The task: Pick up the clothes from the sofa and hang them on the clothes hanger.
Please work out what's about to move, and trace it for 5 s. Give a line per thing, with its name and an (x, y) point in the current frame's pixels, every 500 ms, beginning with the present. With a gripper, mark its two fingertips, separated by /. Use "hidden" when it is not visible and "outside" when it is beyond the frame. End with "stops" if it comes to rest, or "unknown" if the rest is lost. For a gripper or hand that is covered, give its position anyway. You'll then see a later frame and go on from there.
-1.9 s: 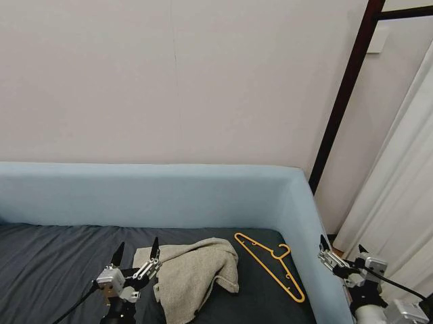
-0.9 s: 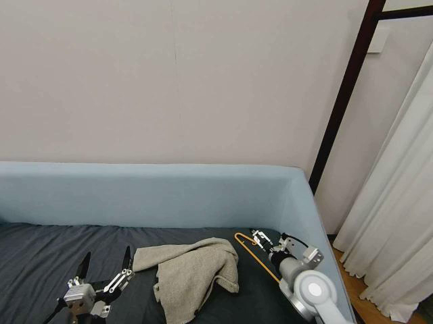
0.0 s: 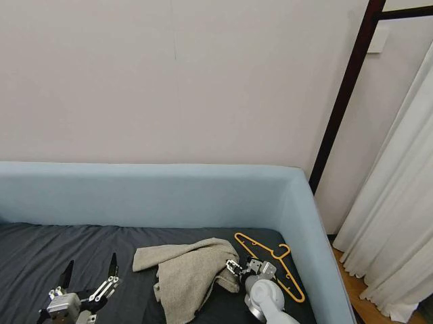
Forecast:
beige knit jacket: (191, 273) (191, 273) (191, 271) (214, 250) (218, 209) (250, 171) (260, 173) (236, 235) (226, 259) (224, 260) (219, 262)
robot's left gripper: (76, 263)/(114, 255) (70, 263)/(110, 255) (71, 262)/(110, 254) (76, 262)/(114, 252) (79, 259)/(116, 250) (73, 258)/(111, 248) (70, 258)/(107, 249) (54, 275)/(93, 265) (63, 285)/(101, 276) (85, 285)/(120, 280) (117, 272)/(144, 284)
robot's right gripper: (244, 274)/(229, 260) (239, 273)/(231, 265) (234, 260)/(234, 260) (246, 187)/(246, 187) (263, 111)/(263, 111) (288, 61)/(288, 60) (248, 106)/(248, 106) (203, 221)/(203, 221) (187, 248)/(185, 248) (196, 207)/(184, 207) (228, 201)/(210, 198)

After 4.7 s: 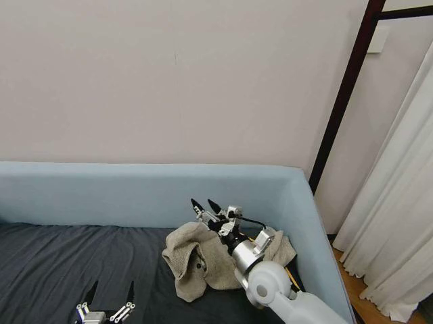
beige knit jacket: (224, 260) (217, 263) (214, 263) (214, 263) (214, 263) (213, 263) (202, 249) (187, 239) (183, 238) stops
robot's left gripper: (99, 283)/(131, 283) (126, 279)/(149, 295) (142, 291)/(163, 304) (153, 295)/(174, 304) (163, 287)/(176, 291) (163, 287)/(164, 287) (147, 223)/(147, 223) (139, 178)/(139, 178) (136, 176)/(136, 176) stops
robot's right gripper: (211, 201)/(195, 200) (233, 206)/(216, 202) (233, 211)/(215, 208) (233, 211)/(215, 208) (241, 213)/(223, 209) (245, 219)/(228, 215) (254, 234)/(233, 232) (239, 251)/(217, 262) (229, 267)/(213, 288) (219, 262)/(209, 275) (219, 263)/(217, 265)

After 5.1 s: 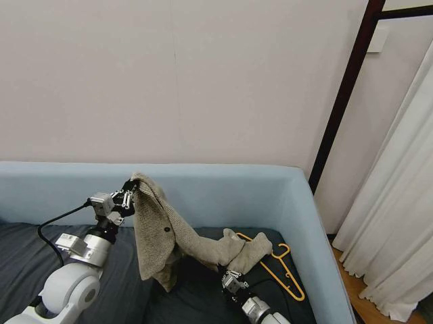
beige knit jacket: (183, 238) (180, 240) (183, 257) (187, 270) (187, 271) (186, 269) (186, 268) (185, 267) (179, 266) (174, 261) (173, 264)
robot's left gripper: (135, 177)/(135, 177) (132, 174)/(133, 174) (132, 188)/(132, 188) (145, 213)/(145, 213) (142, 214)/(142, 214) (139, 205)/(140, 205) (138, 204)/(139, 204) (137, 202)/(138, 202) (137, 202)/(137, 202) (134, 200)/(134, 200) (126, 187)/(126, 187)
robot's right gripper: (219, 265)/(219, 265) (217, 253)/(217, 253) (222, 229)/(222, 229) (237, 254)/(236, 254) (231, 241)/(219, 249) (218, 267)/(201, 288) (214, 270)/(199, 286) (210, 273)/(205, 278) (200, 265)/(200, 265) (204, 268)/(204, 268) (200, 252)/(200, 252)

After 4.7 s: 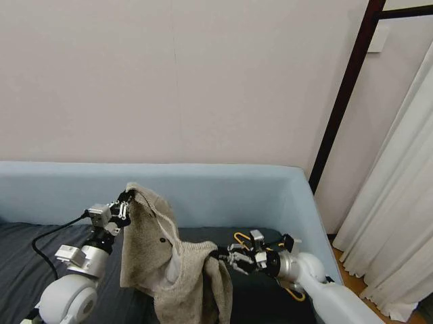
beige knit jacket: (173, 259) (173, 267) (190, 269) (190, 269) (190, 269) (185, 269) (184, 268) (184, 266) (183, 266) (184, 263) (178, 252)
robot's left gripper: (130, 189)/(130, 189) (136, 202)/(136, 202) (148, 219)/(148, 219) (144, 218)/(144, 218) (148, 215)/(148, 215) (144, 211)/(144, 211) (139, 212)/(140, 212) (138, 211)/(138, 211) (138, 210)/(138, 210) (138, 209)/(138, 209) (131, 197)/(132, 197)
robot's right gripper: (209, 254)/(209, 254) (201, 266)/(201, 266) (222, 237)/(220, 239) (238, 228)/(225, 235) (245, 225)/(226, 235) (216, 267)/(195, 284) (210, 269)/(191, 287) (202, 276)/(185, 292) (210, 281)/(203, 287) (214, 279)/(214, 279) (207, 232)/(207, 232)

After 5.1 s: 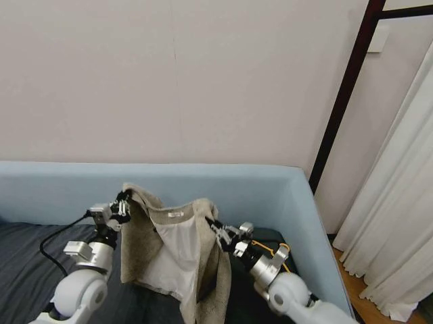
beige knit jacket: (176, 249) (178, 260) (180, 271) (183, 273) (185, 273) (185, 273) (185, 272) (185, 272) (183, 272) (189, 254) (192, 232)
robot's left gripper: (124, 184)/(124, 184) (106, 181)/(106, 181) (144, 239)/(144, 239) (146, 239)/(147, 239) (145, 239)/(146, 239) (142, 234)/(142, 234) (139, 232)/(139, 232) (139, 231)/(139, 231) (140, 230)/(140, 230) (131, 214)/(131, 214) (104, 171)/(104, 171)
robot's right gripper: (209, 213)/(209, 213) (216, 208)/(216, 208) (220, 291)/(220, 291) (238, 253)/(231, 261) (261, 240)/(244, 253) (254, 241)/(232, 251) (240, 259)/(221, 272) (249, 255)/(233, 263) (245, 255)/(241, 257) (241, 232)/(241, 232) (262, 162)/(261, 162)

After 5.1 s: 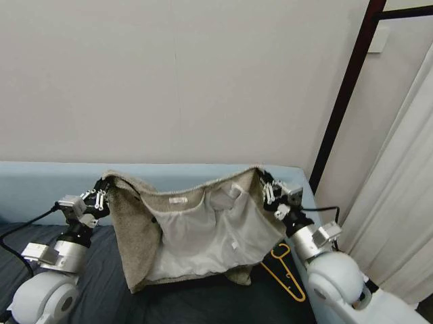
beige knit jacket: (192, 228) (193, 248) (194, 268) (193, 271) (191, 269) stops
orange clothes hanger: (271, 265) (271, 265) (271, 265) (271, 265) (271, 265) (271, 265) (271, 265) (259, 251) (246, 236) (231, 227) (212, 238)
robot's left gripper: (109, 177)/(109, 177) (133, 226)/(133, 226) (127, 226)/(127, 226) (119, 224)/(120, 224) (123, 218)/(123, 218) (125, 216)/(125, 216) (125, 216)/(125, 216) (124, 215)/(124, 215) (125, 215)/(126, 215) (126, 208)/(127, 208) (130, 207)/(130, 207)
robot's right gripper: (259, 173)/(259, 173) (251, 238)/(251, 238) (240, 228)/(235, 230) (285, 225)/(266, 231) (282, 248)/(264, 259) (293, 258)/(276, 267) (291, 263)/(278, 269) (284, 268)/(281, 269) (282, 240)/(281, 241) (254, 226)/(254, 227) (237, 237)/(236, 238)

